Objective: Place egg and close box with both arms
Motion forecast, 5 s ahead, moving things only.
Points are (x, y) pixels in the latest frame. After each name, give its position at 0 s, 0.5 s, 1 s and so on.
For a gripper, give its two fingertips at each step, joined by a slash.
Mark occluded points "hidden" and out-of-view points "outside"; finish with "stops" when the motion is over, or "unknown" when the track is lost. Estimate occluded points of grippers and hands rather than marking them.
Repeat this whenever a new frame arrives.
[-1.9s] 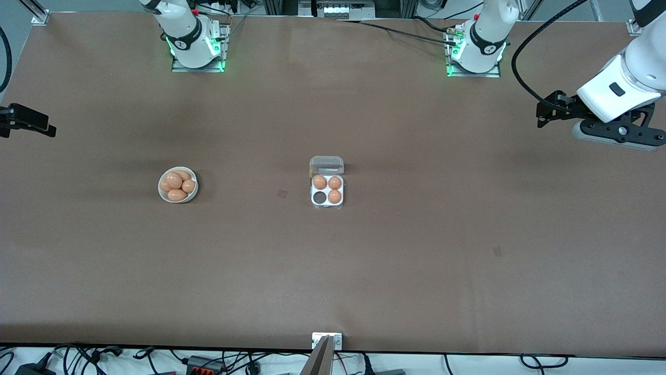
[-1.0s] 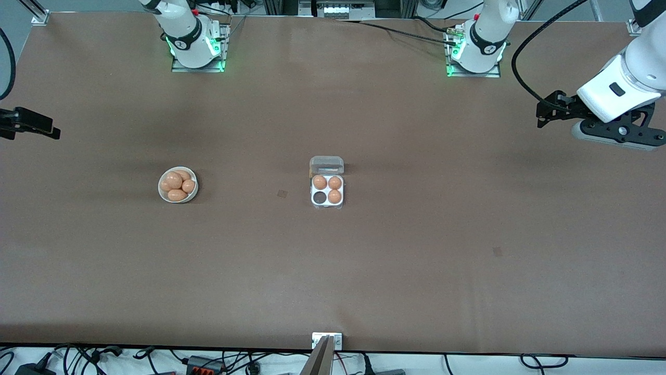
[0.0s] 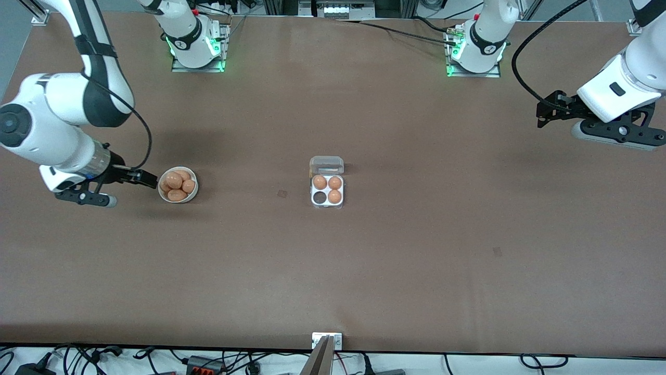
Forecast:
robot's right gripper: (124, 180)/(154, 185) (141, 178)/(169, 183) (149, 175)/(176, 179) (153, 171)/(179, 174) (146, 173)/(172, 175) (148, 177)/(175, 179) (149, 179)/(174, 181) (153, 181)/(173, 182) (158, 182)/(173, 182) stops

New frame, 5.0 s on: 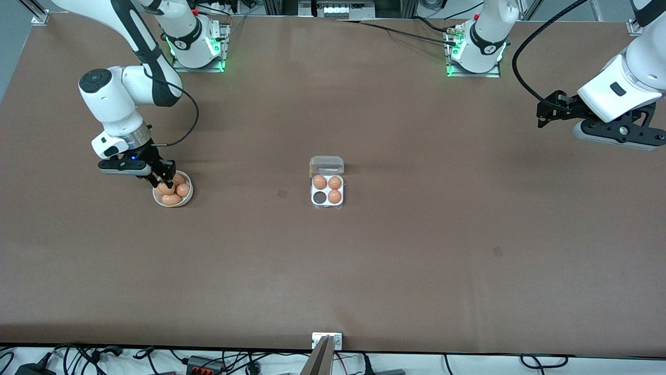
brown egg: (165, 186) (167, 190) (185, 193) (231, 198) (275, 205) (291, 202) (307, 199) (319, 197) stops
robot's right gripper: (157, 186)/(169, 186) (158, 193)/(171, 193) (170, 193)/(184, 194) (220, 196)/(235, 197) (261, 206)/(276, 208) (295, 201)/(309, 202) (309, 195)/(322, 195) (305, 196)/(318, 196) (308, 195)/(321, 195) (312, 198)/(325, 197) (309, 200)/(324, 199)

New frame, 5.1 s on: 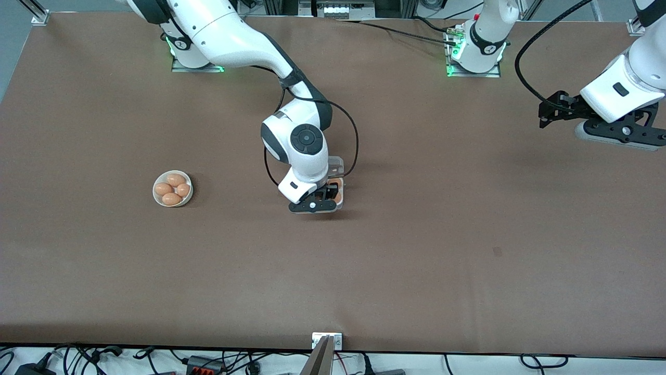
robot's left gripper: (543, 124)/(587, 131) (543, 124)/(587, 131) (543, 124)/(587, 131) (528, 112)/(570, 121) (522, 101)/(542, 106) (514, 99)/(514, 99) (427, 108)/(428, 108) (366, 124)/(366, 124) (339, 141)/(339, 141) (332, 161)/(332, 161) (336, 181)/(336, 181)
robot's right gripper: (304, 201)/(324, 200) (291, 200)/(315, 199) (265, 211)/(292, 208) (220, 219)/(249, 218) (154, 220)/(188, 219) (95, 197)/(132, 201) (65, 184)/(103, 190) (75, 174)/(112, 179) stops

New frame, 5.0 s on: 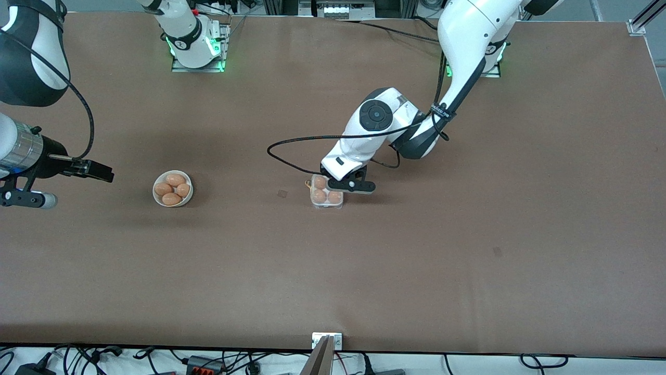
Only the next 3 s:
robot's left gripper: (336, 181)/(336, 181) (380, 172)/(380, 172) (451, 168)/(459, 171) (497, 161)/(533, 167) (551, 145)/(591, 146) (549, 132)/(590, 139) (546, 130)/(588, 137)

